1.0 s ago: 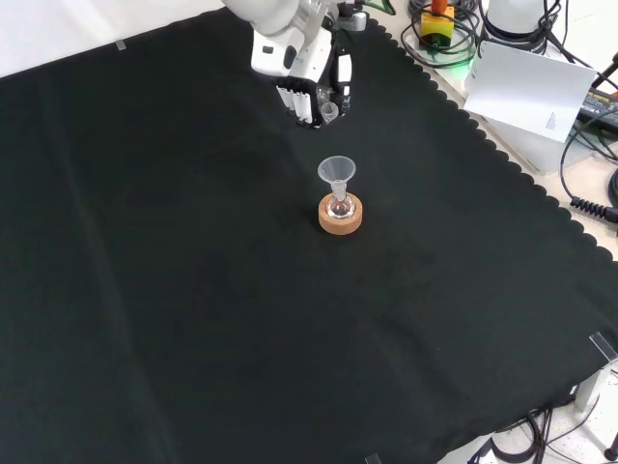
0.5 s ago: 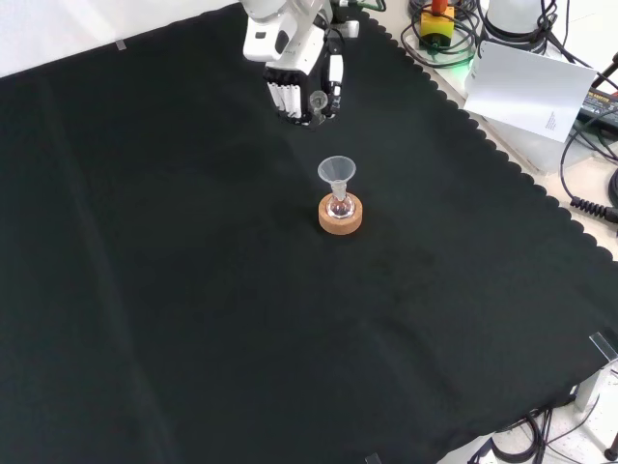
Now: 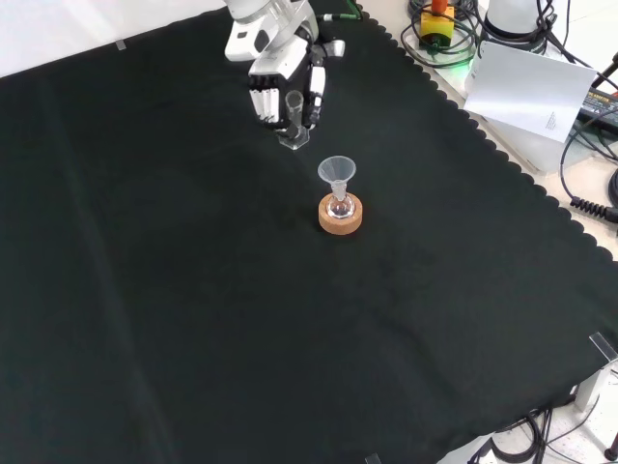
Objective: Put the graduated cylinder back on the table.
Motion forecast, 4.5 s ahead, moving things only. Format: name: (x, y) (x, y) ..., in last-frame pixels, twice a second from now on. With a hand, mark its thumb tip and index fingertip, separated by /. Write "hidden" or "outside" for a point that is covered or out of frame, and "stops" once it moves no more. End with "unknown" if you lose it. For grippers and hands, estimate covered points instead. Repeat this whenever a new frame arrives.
clear graduated cylinder: (294, 120) (267, 139) (257, 158) (245, 180) (240, 187) (241, 188) (241, 188) (238, 187) stops
white five-fingered robot hand: (309, 126)/(283, 127) (282, 147)/(257, 148) (270, 167)/(243, 167) (260, 188)/(231, 189) (255, 195)/(226, 194) (255, 196)/(224, 195) (256, 197)/(221, 195) (259, 196)/(209, 197) (264, 187)/(196, 186) (266, 165)/(185, 162)

